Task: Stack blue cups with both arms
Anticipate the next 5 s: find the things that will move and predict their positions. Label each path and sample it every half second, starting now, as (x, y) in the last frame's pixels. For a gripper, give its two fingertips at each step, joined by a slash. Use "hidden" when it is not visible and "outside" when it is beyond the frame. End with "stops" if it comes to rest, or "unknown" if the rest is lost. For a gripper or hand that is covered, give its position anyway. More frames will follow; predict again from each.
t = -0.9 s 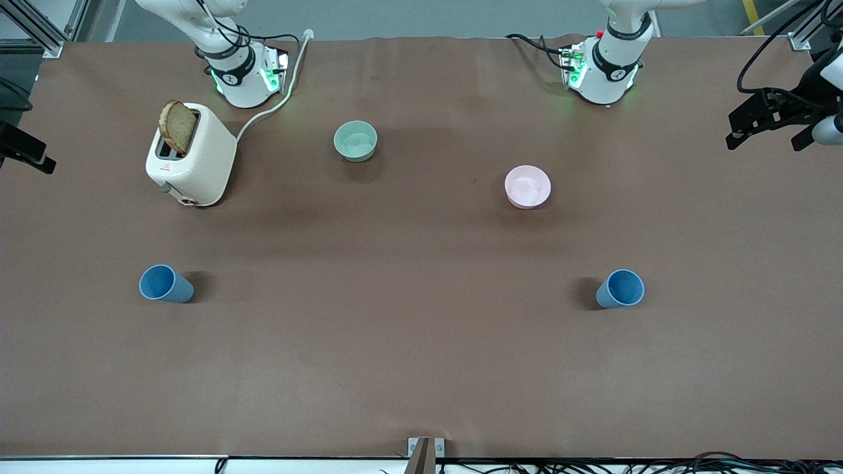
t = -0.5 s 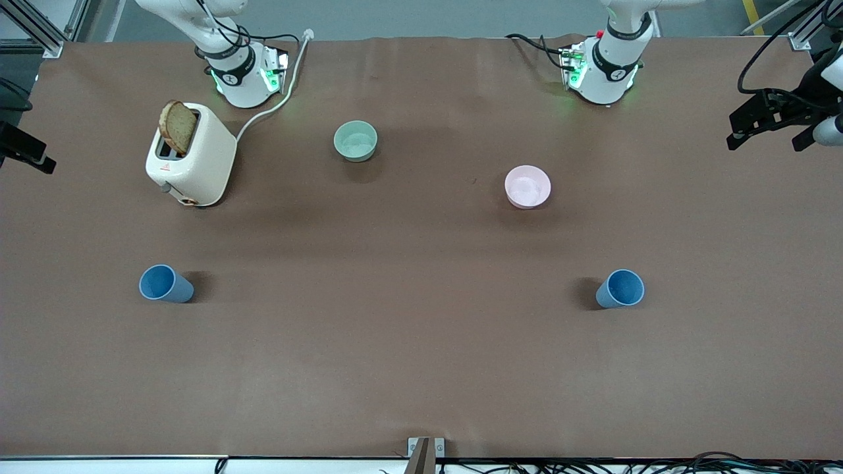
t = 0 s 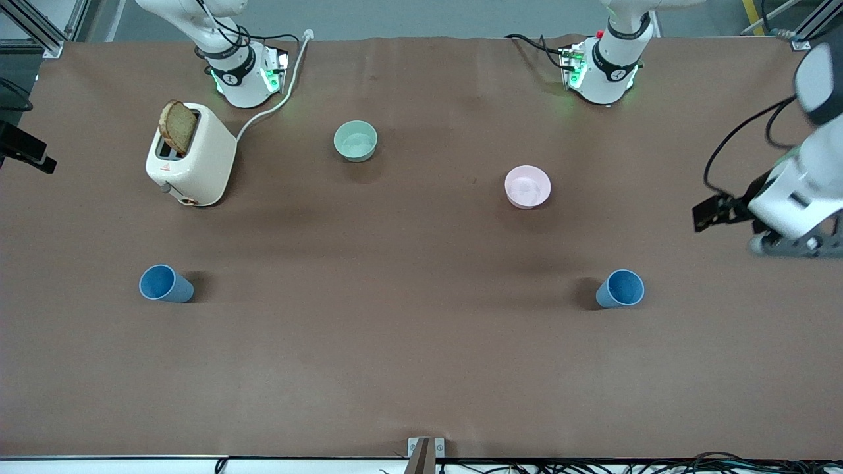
blue cup: (165, 284) (165, 284) (165, 284) (165, 284) (165, 284) (163, 284) (160, 284) (145, 262) (164, 223) (280, 210) (392, 222)
blue cup: (620, 288) (620, 288) (620, 288) (620, 288) (618, 288) (552, 273) (467, 252) (432, 243) stops
robot's left gripper: (699, 226)/(753, 227) (647, 276)/(689, 277) (626, 282)/(657, 282) (626, 286)/(641, 286) (635, 287)/(637, 287) (570, 272)/(572, 271) (462, 239)/(464, 239) (440, 235)/(442, 234) (430, 248)/(454, 237) (516, 268)/(558, 250) (661, 231)/(717, 217)
robot's right gripper: outside/(53, 168) (3, 171)/(58, 176) (73, 247)/(117, 251) (111, 282)/(149, 284) (122, 285)/(159, 285) (143, 284)/(159, 284) (147, 287)/(149, 287) (124, 273)/(126, 274) (131, 213)/(133, 213) (265, 209)/(267, 209) (383, 220)/(385, 220)

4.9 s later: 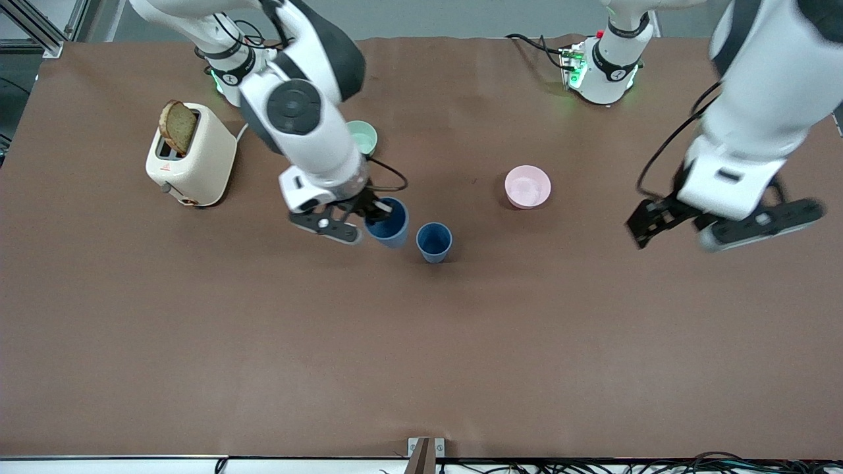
blue cup: (386, 222) (424, 223) (430, 224) (435, 226) (436, 228) (437, 230) (437, 232) (436, 236) stops
robot's left gripper: (640, 243)/(694, 229) (715, 195)/(775, 186) (712, 185)/(771, 178) (720, 173)/(781, 169) (717, 162)/(775, 159) stops
robot's right gripper: (370, 219)/(372, 220) (409, 218)/(411, 218) (420, 219)/(421, 220) (418, 222)/(419, 222) (416, 224)/(418, 225) (420, 225)/(422, 226) (419, 229)/(421, 230) (418, 230)/(421, 231) (417, 230)/(422, 232) (366, 238)/(397, 251) (186, 213)/(230, 237)

